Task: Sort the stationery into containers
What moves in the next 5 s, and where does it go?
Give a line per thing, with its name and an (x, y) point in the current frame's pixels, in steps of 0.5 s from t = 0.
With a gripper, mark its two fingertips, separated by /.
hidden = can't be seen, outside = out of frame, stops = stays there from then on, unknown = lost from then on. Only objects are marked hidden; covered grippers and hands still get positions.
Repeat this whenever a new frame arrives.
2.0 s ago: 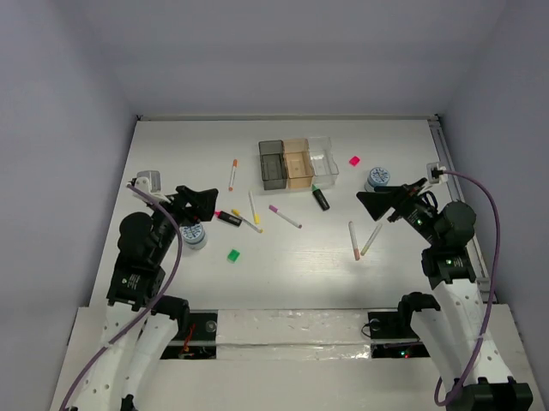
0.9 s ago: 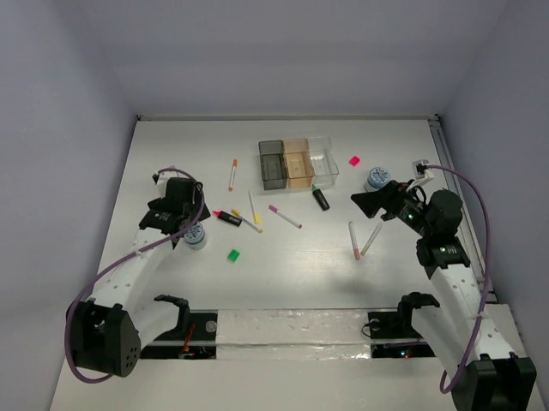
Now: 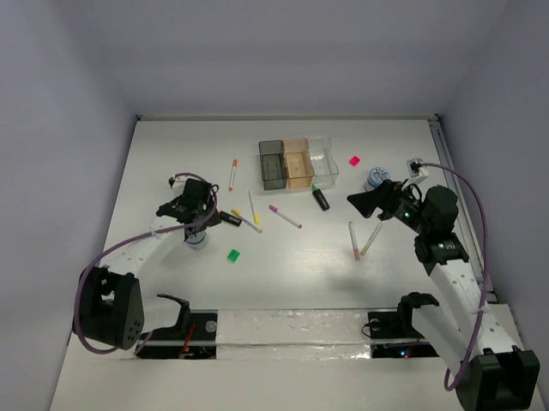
blue-lidded round jar: (195, 235) (203, 235) (221, 175) (269, 149) (297, 136) (294, 145) (294, 151) stops
left gripper: (186, 238)/(220, 222) (186, 239)/(220, 224) (211, 183)/(230, 173) (259, 153)/(280, 150) (286, 137)/(310, 138) (283, 145)/(309, 145) (282, 142)/(309, 142) (281, 133)/(312, 133) (296, 139)/(301, 141) (255, 199)/(256, 202) (247, 214)/(249, 217)
right gripper: (347, 198)/(349, 195) (347, 198)/(350, 195) (347, 199)/(349, 196) (349, 199)/(351, 196) (350, 199)/(352, 196) (349, 199)/(352, 197) (349, 199)/(352, 196) (349, 198)/(353, 194) (366, 200)/(365, 189) (363, 182)/(377, 171) (362, 182)/(382, 178)

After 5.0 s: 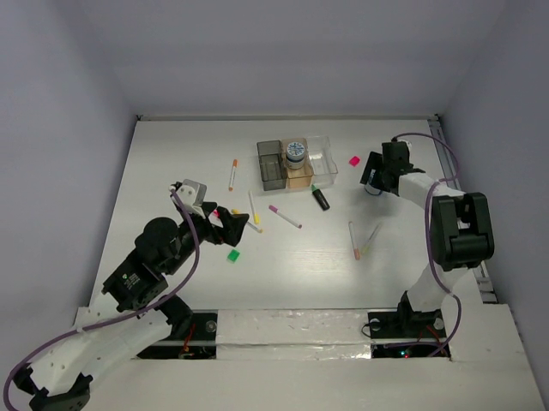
blue-lidded round jar: (376, 182) (351, 169) (317, 152) (299, 162) (297, 167) stops
black highlighter with green tip: (320, 198) (320, 198) (320, 198) (320, 198) (320, 198) (320, 198) (320, 198) (320, 198) (319, 196) (302, 193) (245, 199)
right gripper: (362, 182)/(382, 178) (339, 172)/(359, 168) (306, 161)/(326, 157) (290, 168)/(311, 165) (287, 172)/(309, 170) (288, 169)/(310, 167) (315, 205)/(327, 204) (317, 207)/(329, 203) (316, 203)/(324, 200) (300, 202)/(306, 197) (244, 208)/(248, 200)

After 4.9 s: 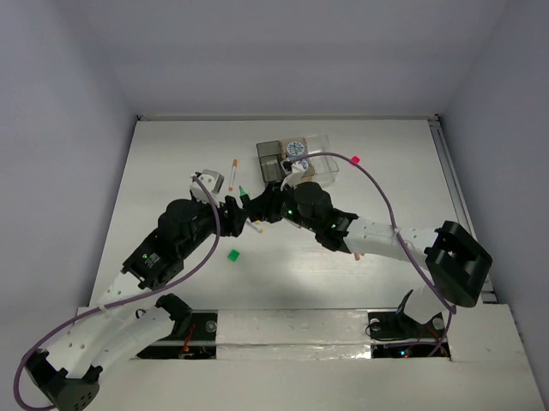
black highlighter with green tip: (246, 201) (241, 191) (232, 193) (238, 194) (245, 198) (221, 188) (212, 188) (210, 189) (207, 189) stops
left gripper: (243, 208)/(248, 213) (238, 205)/(244, 212) (232, 203)/(244, 211) (234, 208)/(242, 212) (240, 212)/(249, 217) (219, 203)/(228, 206) (211, 203)/(221, 205) (209, 203)/(219, 205) (207, 204)/(216, 205) stops
right gripper: (245, 210)/(250, 202) (240, 199)/(244, 191) (232, 199)/(235, 193) (239, 202)/(242, 195) (248, 206)/(251, 197) (255, 218)/(257, 214) (234, 256)/(246, 259) (228, 259)/(241, 258) (223, 261)/(235, 257) (221, 257)/(229, 254) (219, 257)/(226, 254)

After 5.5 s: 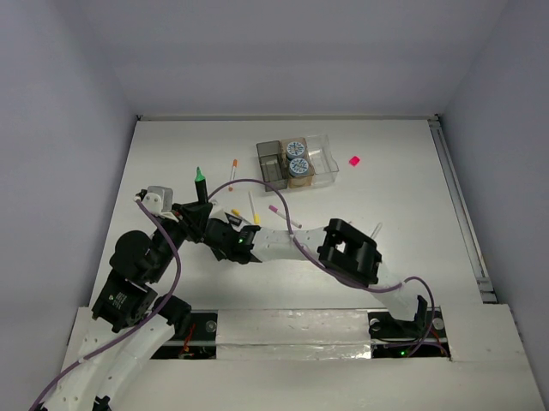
black highlighter with green tip: (202, 187) (205, 188) (221, 188) (235, 188) (237, 188) (232, 185) (231, 185) (231, 185) (229, 184) stops
left gripper: (202, 202)/(212, 204) (205, 202)/(215, 204) (219, 203)/(229, 205) (231, 203)/(241, 206) (234, 202)/(242, 206) (229, 199)/(239, 202) (228, 199)/(238, 202) (229, 199)/(238, 202) (227, 198)/(236, 200) stops
right gripper: (217, 257)/(223, 254) (226, 249)/(231, 246) (242, 199)/(245, 196) (251, 158)/(254, 155) (238, 152)/(241, 148) (231, 151)/(234, 148) (227, 153)/(231, 149) (225, 150)/(228, 147) (219, 158)/(223, 155) (218, 161)/(222, 158) (222, 166)/(225, 162)

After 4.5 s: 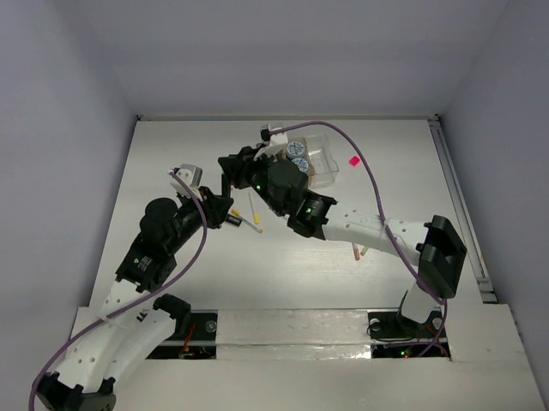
black highlighter with green tip: (226, 183) (227, 186) (229, 189) (233, 190) (235, 190) (240, 188) (244, 187) (231, 163) (213, 131) (212, 143) (203, 163)
green highlighter cap: hidden (228, 173) (230, 174) (234, 175) (235, 176) hidden (250, 172) (231, 160) (204, 143) hidden hidden
left gripper: (224, 197)/(233, 199) (225, 200)/(233, 203) (227, 202)/(236, 206) (230, 203)/(238, 206) (232, 202)/(241, 206) (238, 200)/(247, 204) (242, 199)/(250, 203) (231, 177)/(241, 180) (216, 147)/(227, 148) (214, 160)/(225, 160) (205, 179)/(216, 180)
right gripper: (218, 161)/(221, 158) (222, 165)/(225, 161) (225, 167)/(228, 164) (230, 169)/(233, 165) (231, 169)/(235, 165) (237, 169)/(240, 165) (241, 173)/(244, 169) (251, 212)/(253, 207) (263, 258)/(263, 252) (261, 238)/(263, 233) (239, 205)/(244, 201)

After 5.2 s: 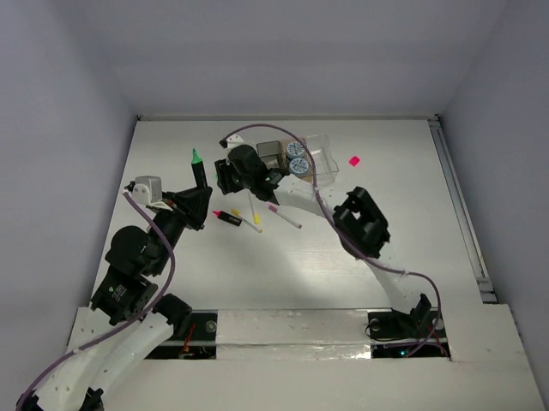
black highlighter with green tip: (199, 172) (208, 178) (208, 179) (209, 180) (208, 184) (208, 186) (210, 186) (212, 184) (218, 182) (225, 182) (225, 182)
green highlighter cap: hidden hidden hidden hidden hidden hidden hidden (245, 199) (278, 228) hidden (285, 261)
white marker with orange cap: hidden (232, 175) hidden hidden (250, 174) (251, 174) hidden (251, 174) stops
left gripper: (201, 187)/(212, 188) (208, 194)/(219, 196) (208, 196)/(219, 197) (209, 197)/(219, 198) (208, 201)/(219, 202) (209, 202)/(220, 204) (210, 201)/(221, 203) (212, 199)/(222, 202) (217, 198)/(227, 200) (223, 198)/(233, 200) (222, 198)/(232, 200)
right gripper: (220, 186)/(227, 182) (217, 181)/(228, 178) (218, 183)/(229, 180) (219, 185)/(229, 183) (219, 187)/(226, 184) (221, 187)/(228, 184) (234, 196)/(239, 192) (243, 203)/(247, 197) (276, 236)/(281, 230) (280, 269)/(287, 266) (277, 265)/(292, 261)

